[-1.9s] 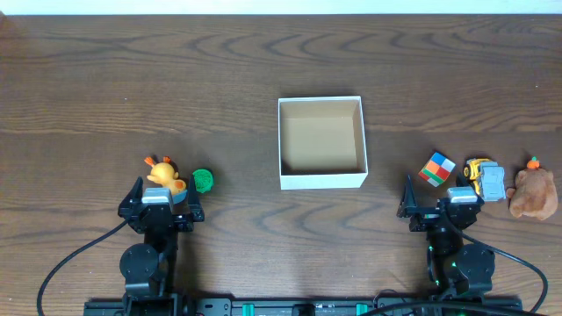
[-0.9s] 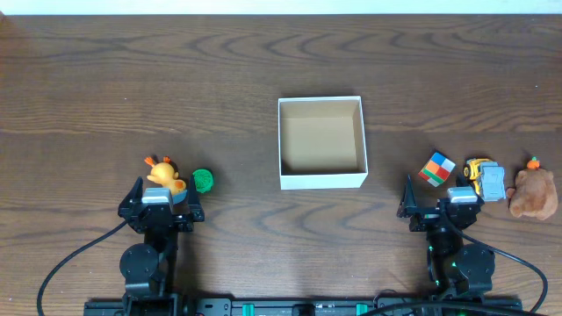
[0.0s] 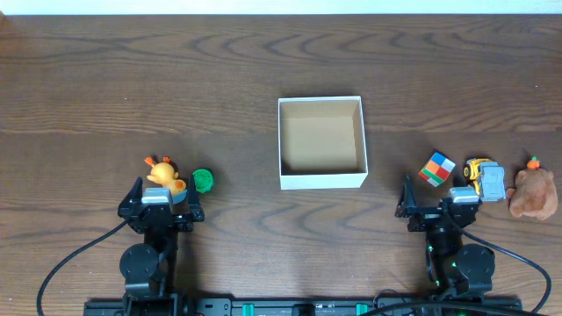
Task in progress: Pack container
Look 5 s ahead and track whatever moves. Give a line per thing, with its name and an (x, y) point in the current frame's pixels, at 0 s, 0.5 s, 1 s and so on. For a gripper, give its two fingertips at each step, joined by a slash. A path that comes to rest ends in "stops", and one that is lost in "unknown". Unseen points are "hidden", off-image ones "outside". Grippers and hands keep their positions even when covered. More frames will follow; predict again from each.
yellow and blue toy truck: (485, 179) (485, 179) (485, 179) (485, 179) (485, 179) (485, 179) (485, 179) (483, 179) (482, 178) (480, 178) (456, 127)
robot's left gripper: (142, 178)/(190, 177) (135, 193)/(183, 186) (132, 183)/(182, 175) stops
robot's right gripper: (405, 177)/(452, 175) (424, 170)/(473, 174) (472, 153)/(522, 165) (477, 154)/(526, 155) (464, 167)/(505, 168) (467, 172)/(508, 177) (467, 174)/(500, 179) (472, 174)/(496, 177) (475, 173)/(494, 176) (475, 173)/(493, 176) (471, 155)/(490, 160)

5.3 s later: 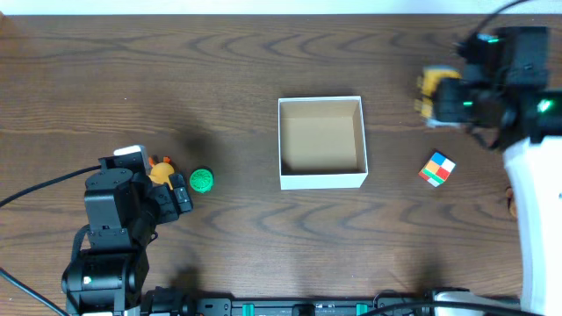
yellow and blue toy truck: (441, 97) (360, 110) (336, 134) (338, 139) (339, 141) (339, 141) (340, 140) (343, 134) stops
robot's right gripper: (430, 95)/(453, 96) (335, 109)/(356, 111) (330, 127)/(348, 130) (323, 127)/(353, 132) (322, 124)/(348, 126) (318, 126)/(318, 126) (318, 131)/(318, 131) (331, 122)/(333, 122) (326, 123)/(332, 123) (315, 117)/(356, 111) (492, 115)/(539, 143)

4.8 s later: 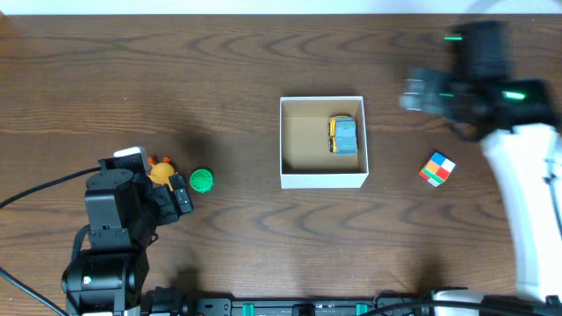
brown plush animal with orange top: hidden (533, 190) (533, 190) (530, 189) (519, 183) (461, 104) (341, 117) (311, 128) (306, 131) stops
robot's right gripper: (416, 90)/(466, 103) (544, 157)/outside (530, 187)/outside (527, 183)/(546, 196) (520, 179)/(525, 181) (458, 103)/(464, 105) (336, 119)/(342, 120) (314, 126)/(319, 128) (303, 129)/(317, 135) (299, 125)/(323, 136) (301, 120)/(329, 130)

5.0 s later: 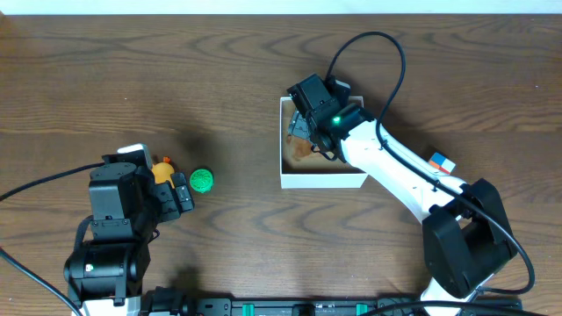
multicoloured puzzle cube: (436, 169) (436, 169) (436, 169) (436, 169) (437, 169) (439, 173) (436, 169) (430, 160) hidden hidden (336, 165)
robot's right gripper: (301, 120)/(329, 130) (404, 95)/(444, 123) (443, 148)/(474, 181) (429, 157)/(457, 187) (428, 164)/(450, 186) (431, 168)/(446, 182) (431, 174)/(446, 188) (386, 109)/(407, 117) (327, 141)/(350, 144) (331, 157)/(352, 160) (330, 157)/(353, 161)

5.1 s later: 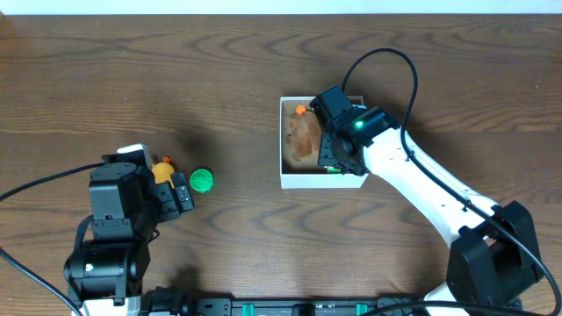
yellow toy duck with blue cap: (168, 179) (168, 179) (168, 179) (168, 179) (168, 179) (168, 179) (168, 179) (168, 179) (182, 179) (249, 168) (316, 158)
robot's left gripper: (133, 186)/(181, 176) (133, 186)/(181, 176) (133, 189)/(181, 179) (133, 166)/(178, 152) (136, 174)/(178, 157) (143, 182)/(182, 166) (155, 186)/(179, 175) (164, 187)/(175, 182) (168, 183)/(169, 183) (216, 112)/(218, 113) (304, 143)/(304, 144)
robot's right gripper: (329, 157)/(354, 161) (326, 148)/(353, 152) (424, 105)/(466, 131) (464, 134)/(508, 160) (482, 149)/(532, 178) (459, 173)/(505, 198) stops

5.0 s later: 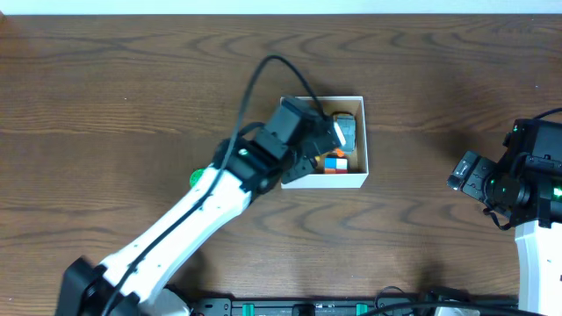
robot's left gripper: (304, 143)/(304, 144) (305, 146)/(310, 164) (301, 139)/(309, 165) (171, 126)/(216, 131) (176, 168)/(215, 161) (179, 180)/(217, 172) (182, 184)/(219, 176) (183, 183)/(217, 176) (186, 184)/(212, 178) (189, 184)/(208, 180) (189, 180)/(208, 176)

